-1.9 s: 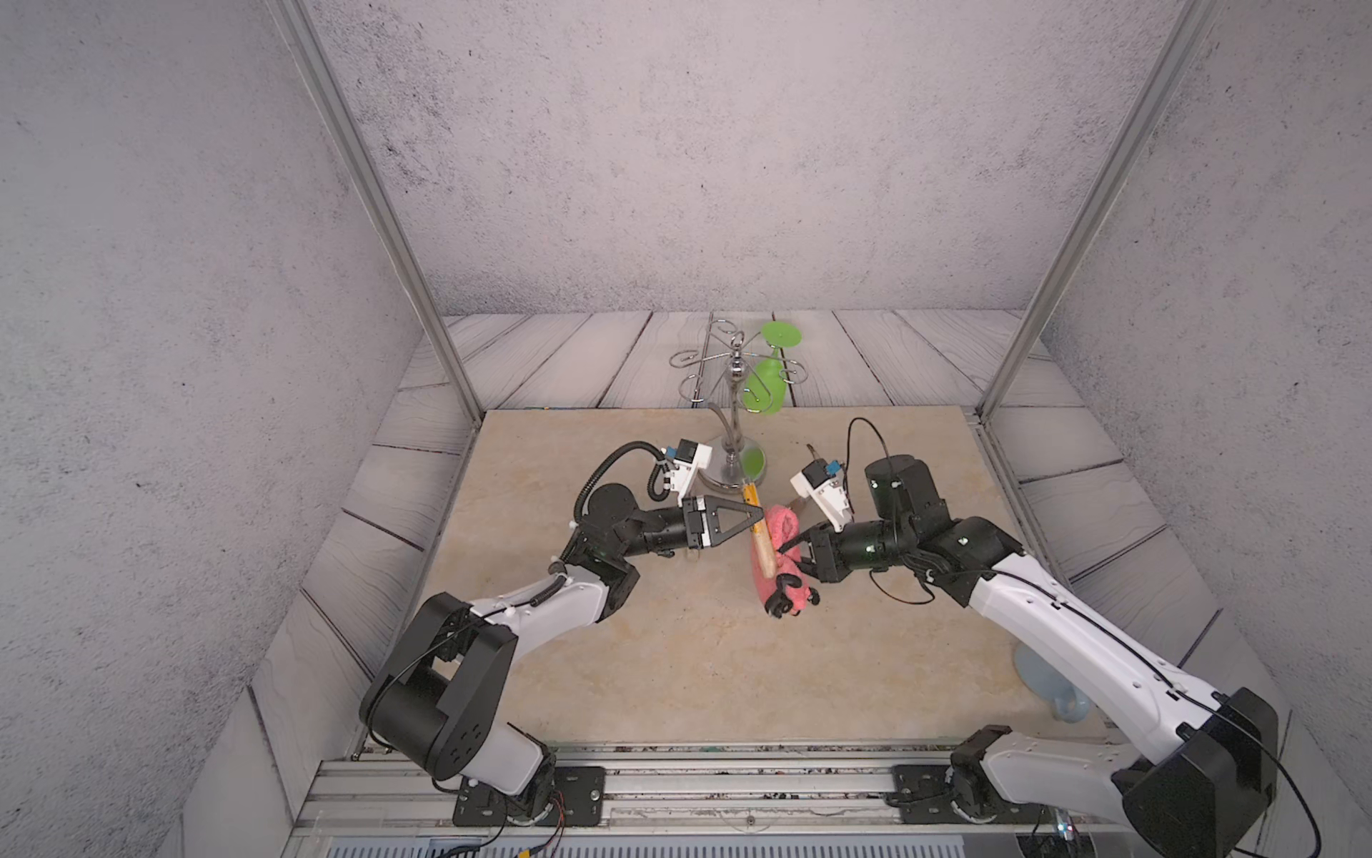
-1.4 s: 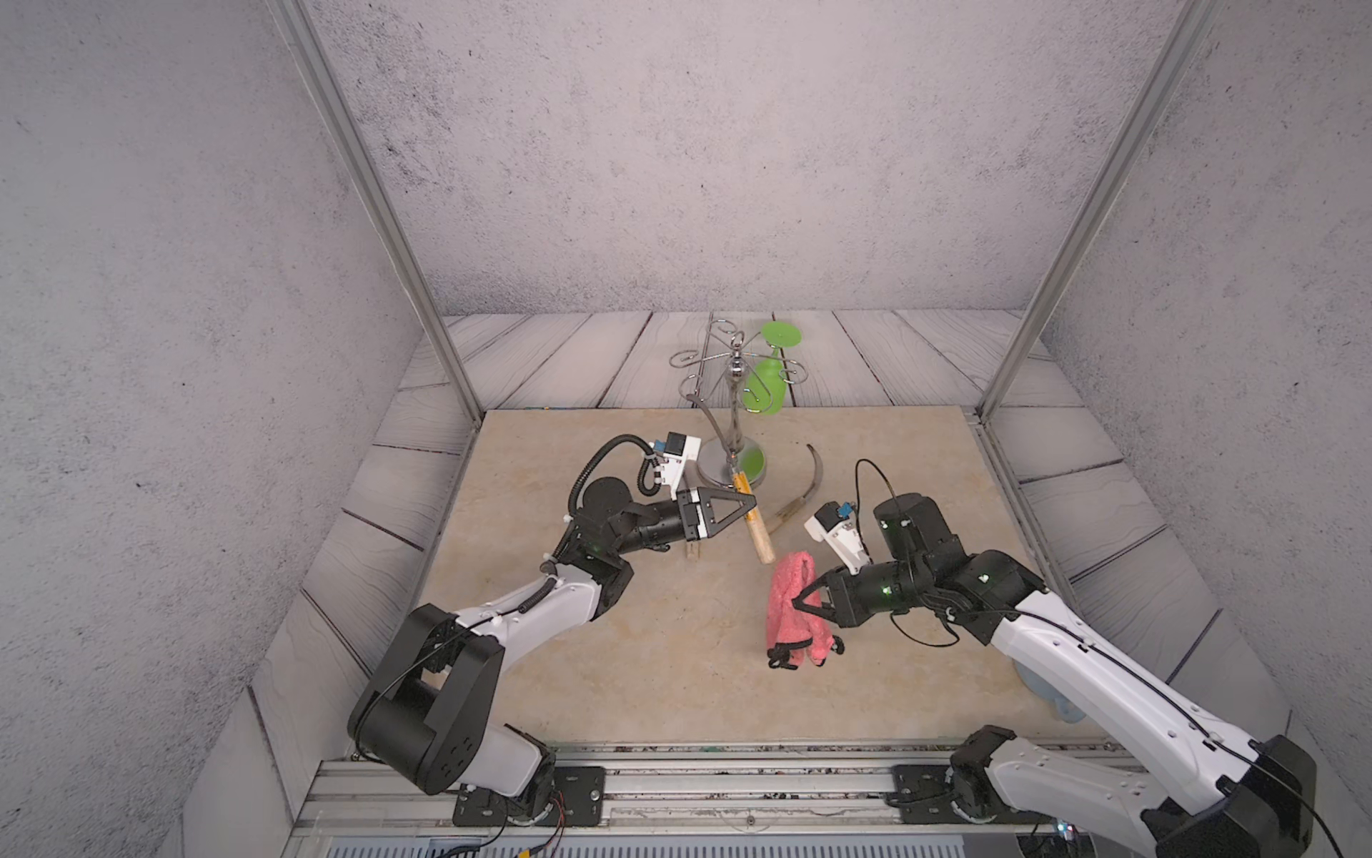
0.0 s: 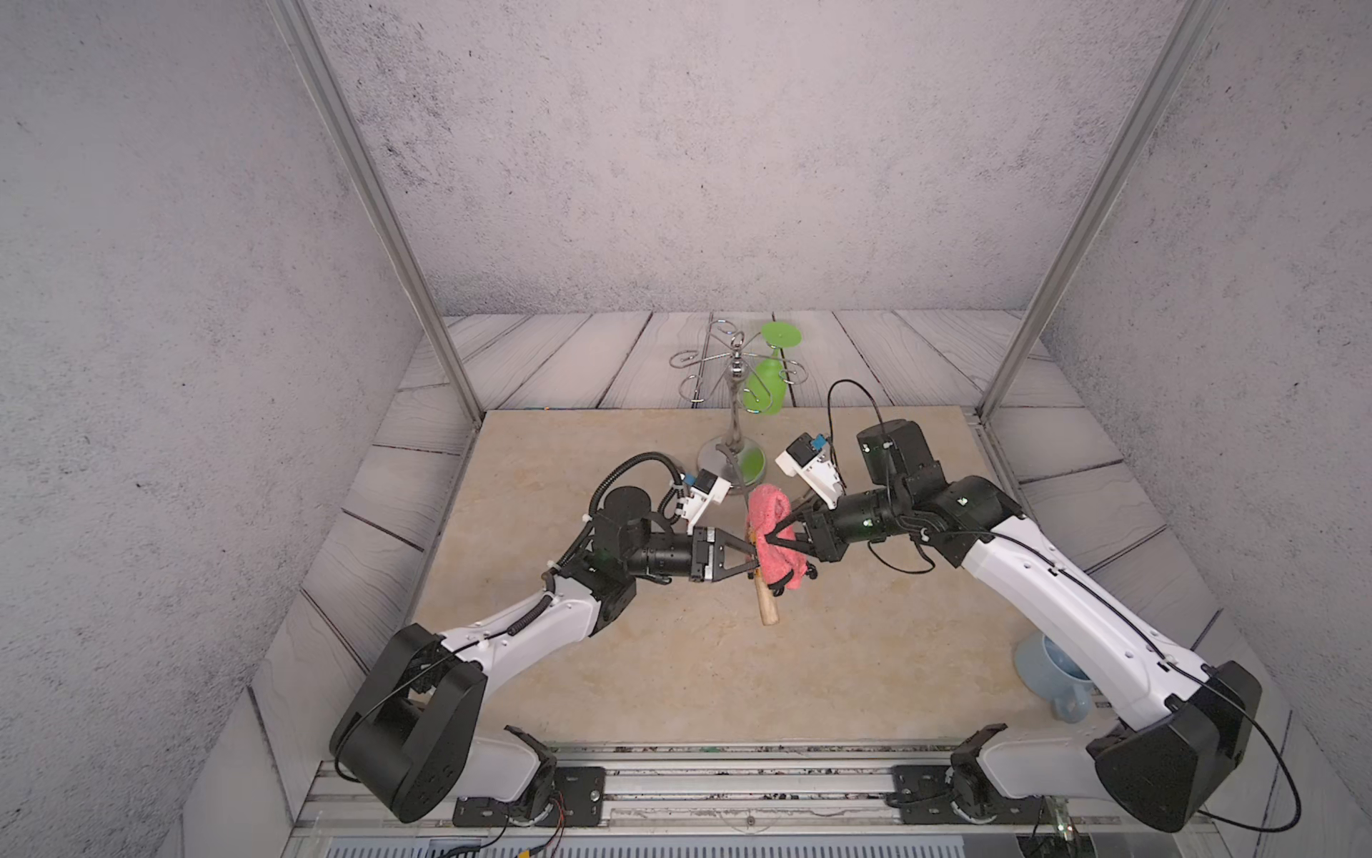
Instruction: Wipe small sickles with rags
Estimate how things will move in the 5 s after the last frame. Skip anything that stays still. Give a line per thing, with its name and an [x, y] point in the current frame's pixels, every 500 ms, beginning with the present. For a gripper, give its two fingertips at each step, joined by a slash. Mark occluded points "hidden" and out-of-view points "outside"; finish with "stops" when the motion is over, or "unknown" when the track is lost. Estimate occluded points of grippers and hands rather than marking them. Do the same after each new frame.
small sickle with orange-banded wooden handle: [755, 541] [752, 514] [750, 488] [747, 473] [745, 474] [743, 476] [740, 485] [737, 501] [737, 512] stops
pink rag with black trim: [780, 538] [779, 572] [777, 606] [796, 615] [833, 604] [848, 610] [836, 615] stops
robot's left gripper: [765, 557]/[768, 555] [765, 552]/[767, 551] [763, 510]/[766, 510] [755, 500]/[757, 499] [751, 503]/[755, 503] [751, 504]/[754, 504] [747, 513]/[751, 513] [742, 527]/[746, 527] [741, 541]/[745, 541] stops
robot's right gripper: [765, 539]/[769, 535] [769, 548]/[773, 543] [765, 611]/[768, 607] [787, 614]/[792, 610] [831, 579]/[839, 577] [835, 597]/[845, 595] [809, 603]/[839, 597] [802, 568]/[831, 563] [778, 526]/[799, 524] [744, 517]/[763, 514] [724, 525]/[735, 524]

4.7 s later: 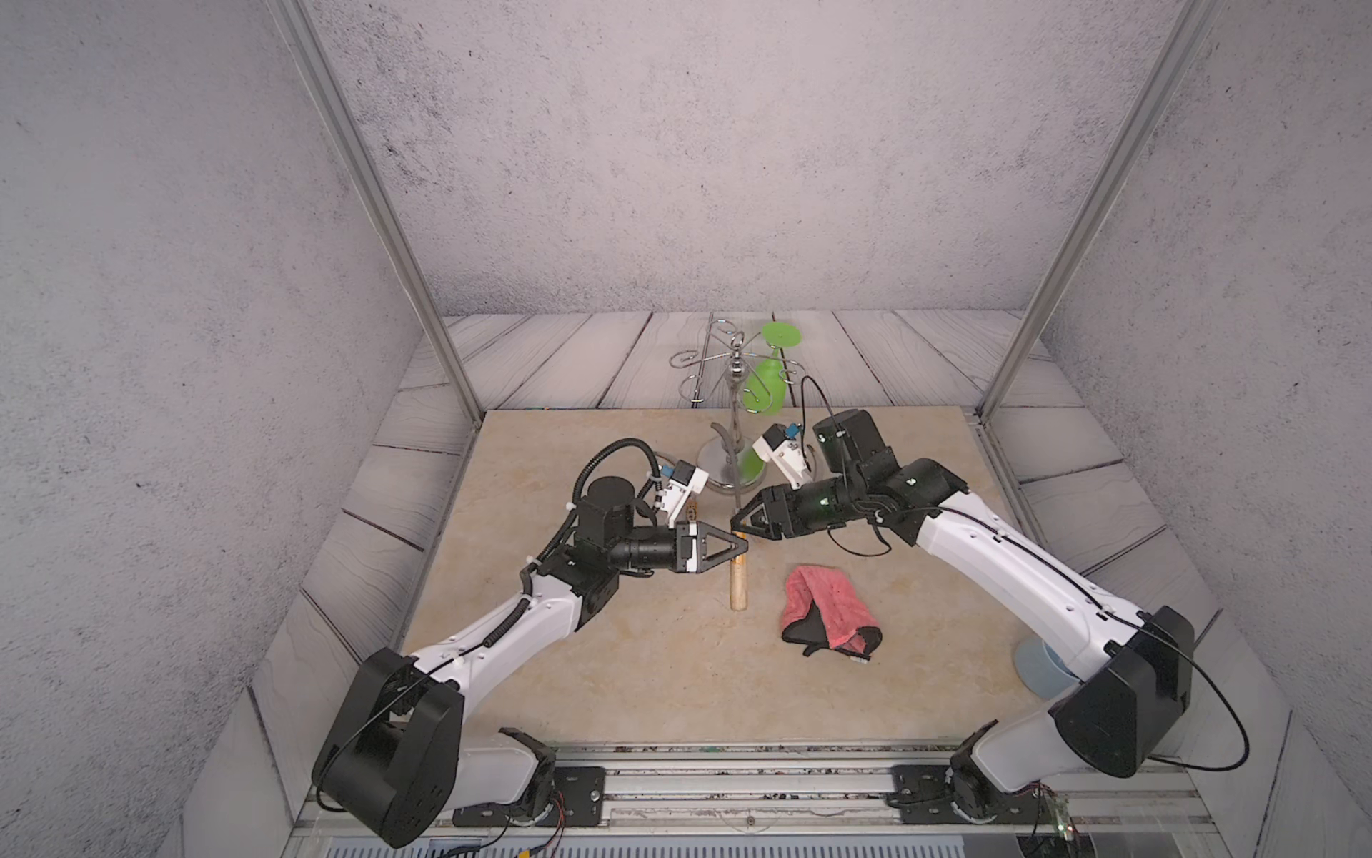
small sickle with orange-banded wooden handle: [737, 515] [737, 515] [735, 513] [732, 511] [729, 514] [722, 514] [712, 506] [705, 508] [703, 508] [703, 508] [720, 517]
pink rag with black trim: [830, 611] [830, 611] [830, 611] [830, 611] [830, 611] [830, 611] [830, 611] [830, 611] [830, 616] [834, 616] [823, 581]
robot's left gripper: [743, 544]/[747, 544] [744, 544]/[748, 545] [734, 545]/[743, 546] [747, 555]/[756, 556] [748, 555]/[754, 555] [741, 556]/[747, 557] [726, 569]/[732, 570] [719, 573]/[725, 574] [718, 573]/[724, 574] [718, 574]/[724, 575] [735, 582]/[739, 583]
robot's right gripper: [732, 524]/[751, 521] [723, 524]/[730, 523] [731, 513]/[739, 516] [720, 499]/[728, 503] [719, 500]/[728, 504] [733, 515]/[763, 522] [825, 533]/[868, 537] [811, 583]/[854, 585] [793, 605]/[833, 607] [817, 610]/[826, 610] [814, 567]/[820, 569]

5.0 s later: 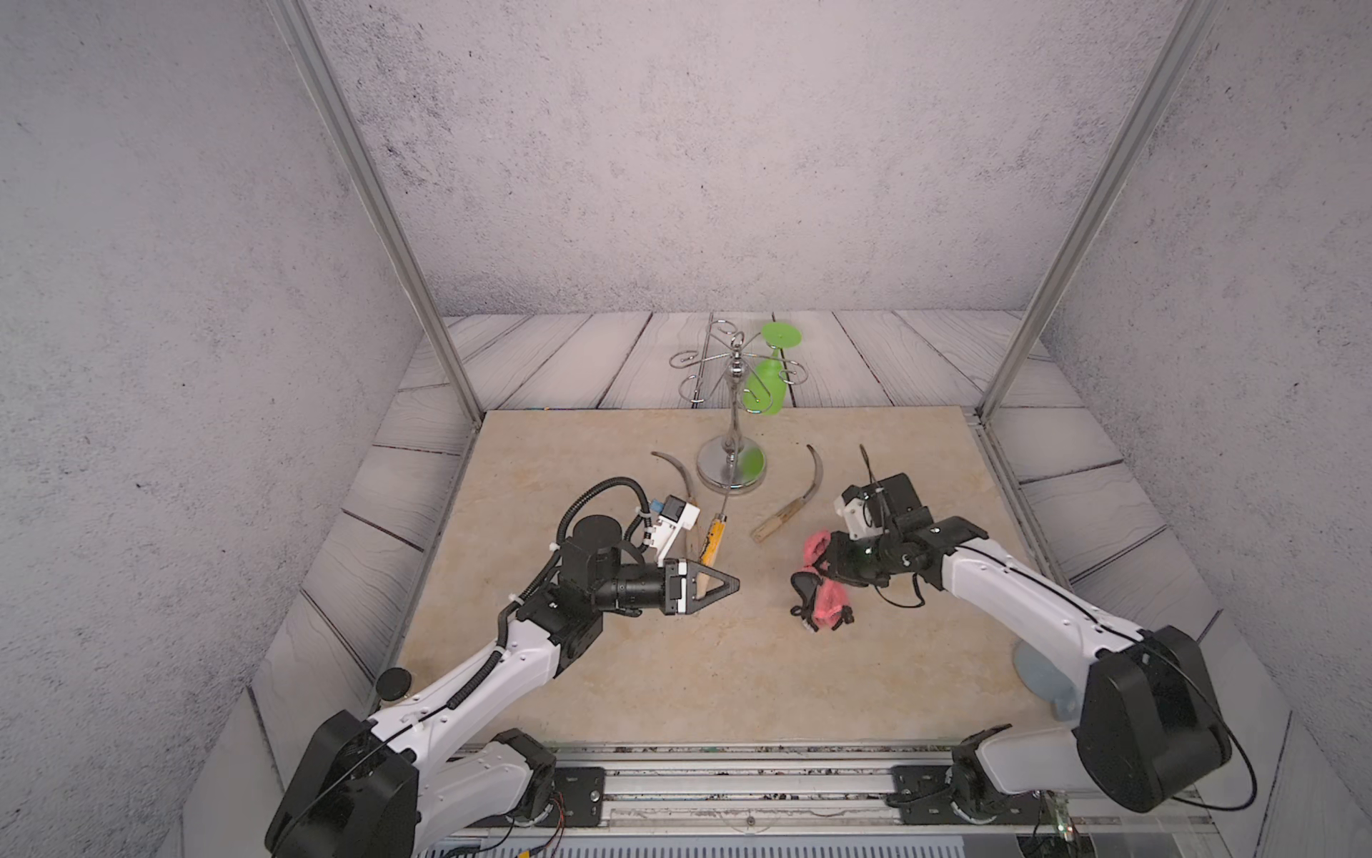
small sickle with orange-banded wooden handle: [720, 517] [754, 535] [770, 532] [776, 521] [774, 511] [776, 527] [778, 544] [794, 546] [806, 543] [804, 540] [799, 534]
pink rag with black trim: [823, 581] [825, 490] [804, 455] [808, 463] [802, 489] [806, 468] [810, 446] [814, 437] [824, 432] stops
robot's left gripper: [735, 582]/[739, 583] [760, 612]/[763, 614] [781, 604]/[784, 606] [791, 592]/[794, 593] [801, 573]/[804, 575] [786, 576]/[789, 578] [794, 626]/[796, 630] [814, 629]/[816, 632] [818, 623]/[822, 627] [816, 617]/[820, 622] [809, 608]/[815, 615]
robot's right gripper: [814, 567]/[820, 569] [820, 467]/[824, 469] [798, 443]/[800, 445] [799, 452]/[801, 454] [786, 484]/[788, 484] [835, 482]/[838, 482] [808, 435]/[810, 436] [802, 429]/[804, 430] [811, 430]/[813, 431] [812, 424]/[813, 427] [809, 418]/[809, 421]

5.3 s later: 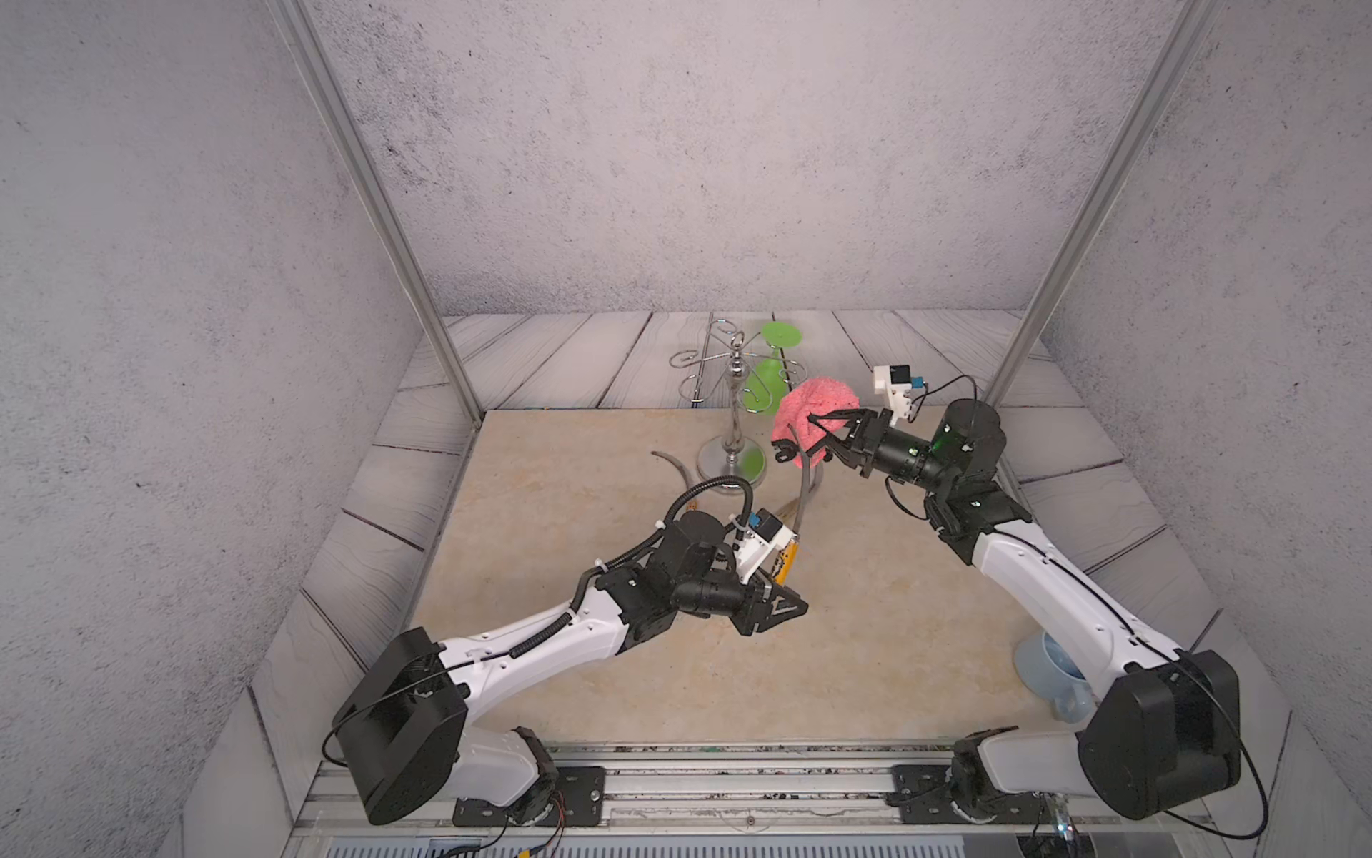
small sickle with orange-banded wooden handle: [795, 530] [779, 507] [762, 480] [741, 452] [749, 488] [764, 516] [773, 513] [770, 502] [759, 475] [741, 453] [729, 472]
pink rag with black trim: [812, 423] [799, 433] [788, 449] [786, 472] [791, 438] [787, 407] [778, 407] [780, 415] [777, 428] [779, 464] [809, 494]
robot's left gripper: [799, 598]/[806, 605] [793, 573]/[801, 579] [783, 546]/[791, 551] [774, 513]/[779, 517] [775, 574]/[778, 579] [793, 593]/[797, 598] [797, 583]/[801, 588] [794, 570]/[799, 575] [789, 545]/[794, 549] [779, 516]/[784, 519] [748, 528]/[755, 531]
robot's right gripper: [805, 418]/[805, 421] [797, 421]/[797, 424] [779, 444]/[779, 447] [780, 478]/[780, 481] [807, 427]/[807, 429] [788, 393]/[787, 396] [773, 401]/[773, 404] [774, 410]/[774, 413] [767, 426]/[767, 429] [773, 458]/[773, 460] [805, 492]/[807, 493]

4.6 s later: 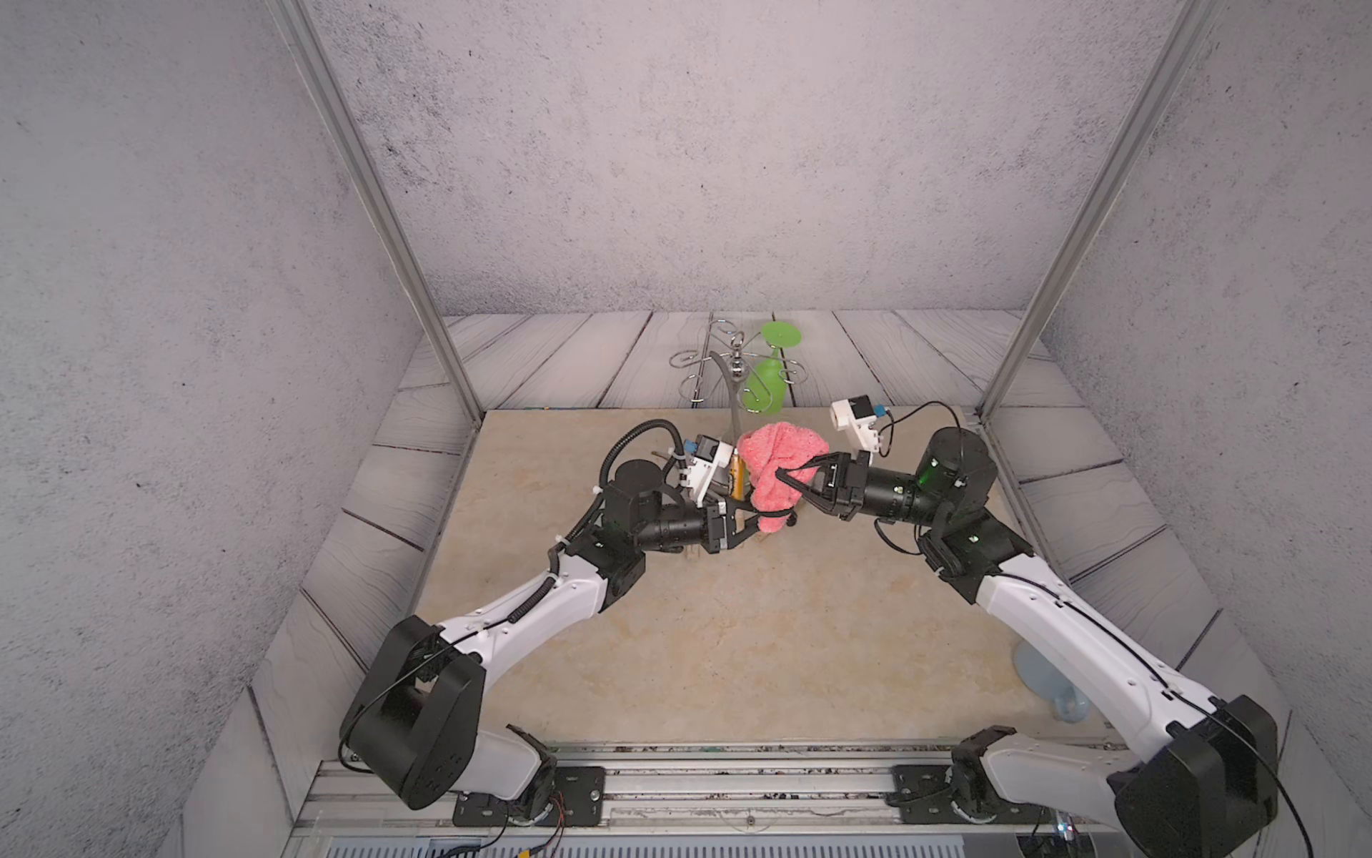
small sickle with orange-banded wooden handle: [737, 448] [727, 478] [752, 526] [767, 531] [771, 546] [759, 559] [762, 567] [777, 581] [784, 585] [776, 572] [757, 551]
pink rag with black trim: [780, 472] [817, 500] [815, 525] [790, 542] [784, 559] [774, 565] [776, 563] [787, 548] [808, 533] [844, 518] [881, 515]
robot's left gripper: [769, 511]/[774, 514] [744, 545]/[753, 548] [737, 591]/[747, 598] [736, 602]/[746, 610] [720, 614]/[731, 624] [708, 626]/[719, 635] [708, 640]/[718, 650] [715, 654]/[726, 664] [723, 674]/[732, 686] [738, 675]/[747, 688] [717, 627]/[728, 636]
robot's right gripper: [776, 471]/[776, 474] [815, 494]/[818, 495] [810, 519]/[814, 519] [777, 534]/[782, 534] [775, 547]/[780, 547] [767, 549]/[772, 549] [768, 554]/[773, 554] [780, 538]/[785, 538] [787, 507]/[792, 507] [808, 479]/[813, 479] [873, 503]/[879, 503]

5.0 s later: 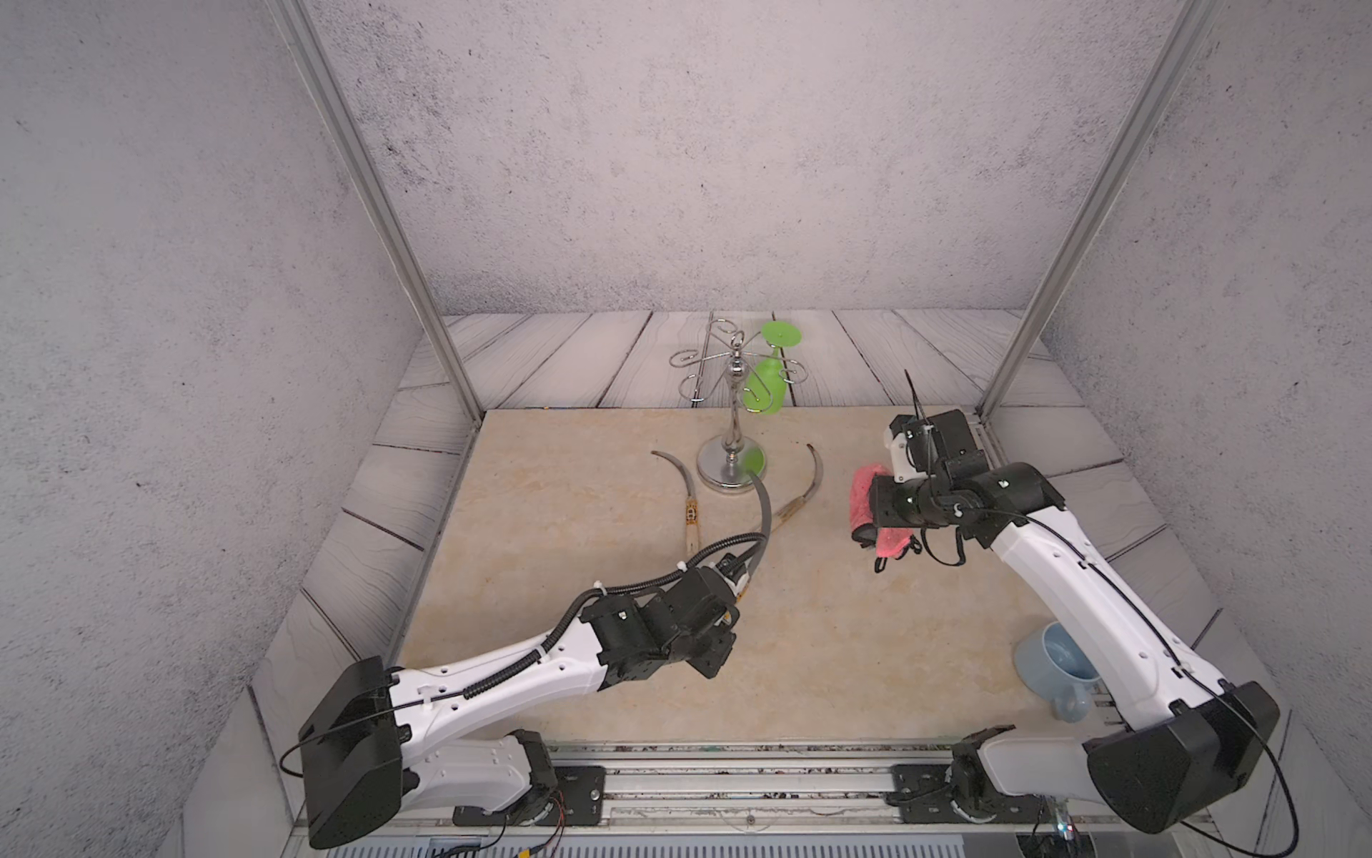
small sickle with orange-banded wooden handle: [757, 551] [703, 514] [672, 498] stops
pink rag with black trim: [881, 515] [888, 558] [883, 568] [876, 572] [866, 580] stops
robot's left gripper: [717, 627]/[728, 636] [685, 583]/[696, 587] [667, 561]/[679, 562] [662, 548]/[673, 549] [661, 543]/[671, 543] [661, 544]/[672, 543] [655, 540]/[666, 539] [657, 535]/[667, 533] stops
robot's right gripper: [873, 503]/[879, 503] [881, 550]/[887, 550] [871, 556]/[877, 556] [865, 559]/[872, 558] [853, 567]/[861, 567] [843, 570]/[855, 569] [835, 574]/[856, 573] [825, 572]/[857, 571] stops

